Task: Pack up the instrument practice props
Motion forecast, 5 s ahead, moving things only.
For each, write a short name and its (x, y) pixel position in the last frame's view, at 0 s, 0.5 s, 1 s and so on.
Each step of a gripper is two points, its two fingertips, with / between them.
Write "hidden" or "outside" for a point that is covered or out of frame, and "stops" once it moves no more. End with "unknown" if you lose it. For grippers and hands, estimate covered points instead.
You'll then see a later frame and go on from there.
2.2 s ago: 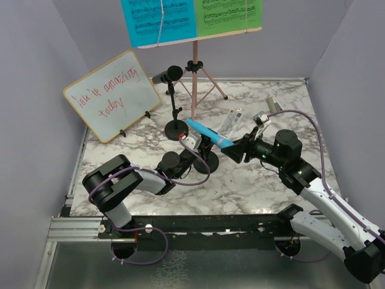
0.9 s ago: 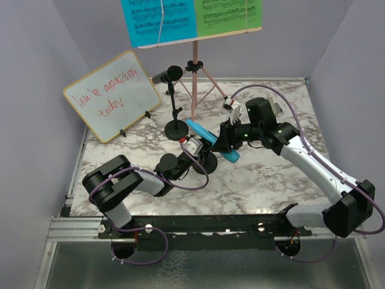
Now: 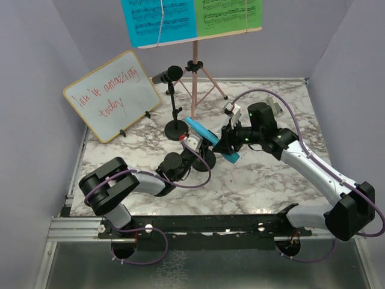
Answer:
blue toy microphone: (212, 140) (212, 141) (214, 143) (219, 151) (227, 170) (244, 140) (251, 123) (250, 117) stops
black mic stand with forked clip: (205, 152) (202, 151) (201, 150) (198, 148) (187, 142) (189, 144) stops
robot's left gripper: (204, 135)/(208, 137) (199, 133)/(204, 135) (197, 132)/(202, 134) (193, 130)/(198, 132) (181, 124)/(187, 125) (188, 127)/(193, 129) (185, 130)/(196, 134) (177, 125)/(196, 131) (161, 124)/(182, 128) (153, 136)/(173, 137) (142, 149)/(160, 147)
robot's right gripper: (213, 151)/(218, 146) (213, 152)/(218, 146) (214, 154)/(218, 148) (219, 163)/(223, 158) (227, 178)/(231, 174) (238, 147)/(246, 147) (246, 126)/(253, 128) (243, 119)/(253, 122) (241, 121)/(256, 125) (224, 138)/(239, 134) (197, 151)/(207, 140)

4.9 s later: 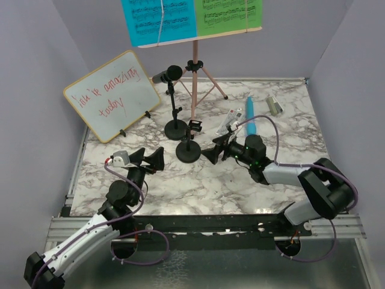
black mic stand with forked clip: (189, 144) (189, 144) (194, 147) (216, 145) (257, 130) (291, 119) (301, 117) (305, 118) (307, 121) stops
robot's right gripper: (202, 150)/(213, 139) (183, 144)/(192, 133) (186, 137)/(187, 136) (206, 144)/(209, 142) (257, 118)/(261, 118) (295, 114)/(298, 115) (306, 109)/(309, 111) (307, 110)/(310, 112) (307, 115)/(314, 116) (299, 122)/(317, 125) (300, 123)/(318, 132)

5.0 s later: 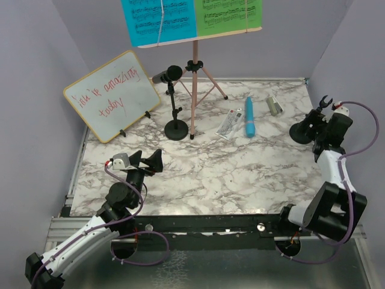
black microphone: (168, 75) (168, 75) (168, 75) (168, 75) (168, 75) (167, 76) (178, 97) (207, 115) (215, 118) (209, 119) (205, 119)
black round-base mic stand: (175, 116) (175, 116) (175, 116) (175, 116) (175, 116) (174, 116) (177, 137) (195, 152) (204, 155) stops
robot's left gripper: (141, 150)/(160, 149) (145, 149)/(164, 148) (158, 125)/(178, 125) (159, 102)/(175, 106) (167, 91)/(178, 97) (174, 96)/(176, 97) (180, 118)/(182, 120) (207, 135)/(207, 137) (216, 137)/(217, 139) (205, 132)/(209, 144) (192, 131)/(201, 143)
robot's right gripper: (300, 123)/(318, 132) (270, 127)/(287, 132) (253, 139)/(268, 136) (239, 151)/(253, 142) (238, 152)/(252, 141) (237, 151)/(251, 141) (234, 153)/(245, 142) (228, 157)/(238, 146) (225, 161)/(234, 148) (214, 163)/(222, 147) (213, 162)/(219, 144)

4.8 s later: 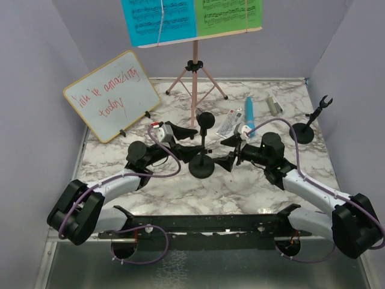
robot's left gripper: (197, 131)/(204, 145) (192, 132)/(202, 142) (200, 127)/(211, 136) (205, 130)/(209, 133) (208, 134)/(210, 136) (209, 135)/(210, 137) (207, 134)/(208, 135) (205, 133)/(207, 135) stops
robot's right gripper: (213, 160)/(220, 143) (212, 162)/(216, 143) (210, 160)/(212, 144) (209, 156)/(210, 145) (208, 156)/(208, 146) (207, 154)/(207, 151) (204, 153)/(204, 149) (203, 151)/(203, 149) (203, 152)/(203, 151) (199, 163)/(202, 154) (206, 164)/(218, 148)

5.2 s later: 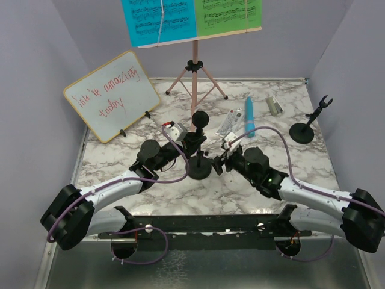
robot's right gripper: (208, 159)/(221, 146) (208, 149)/(215, 148) (204, 151)/(208, 152) (204, 151)/(206, 152) (205, 152)/(205, 152) (206, 155)/(208, 153) (200, 157)/(201, 152) (198, 158)/(198, 155) (198, 157)/(198, 156) (200, 163)/(206, 149) (204, 155)/(217, 143)

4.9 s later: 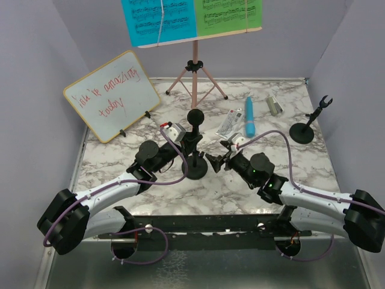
robot's right gripper: (205, 154)/(219, 142) (204, 154)/(212, 149) (201, 155)/(204, 152) (200, 155)/(200, 154) (202, 153)/(202, 151) (196, 153)/(196, 152) (196, 158)/(197, 152) (193, 165)/(201, 151) (196, 160)/(203, 151) (195, 154)/(198, 152) (195, 155)/(196, 154)

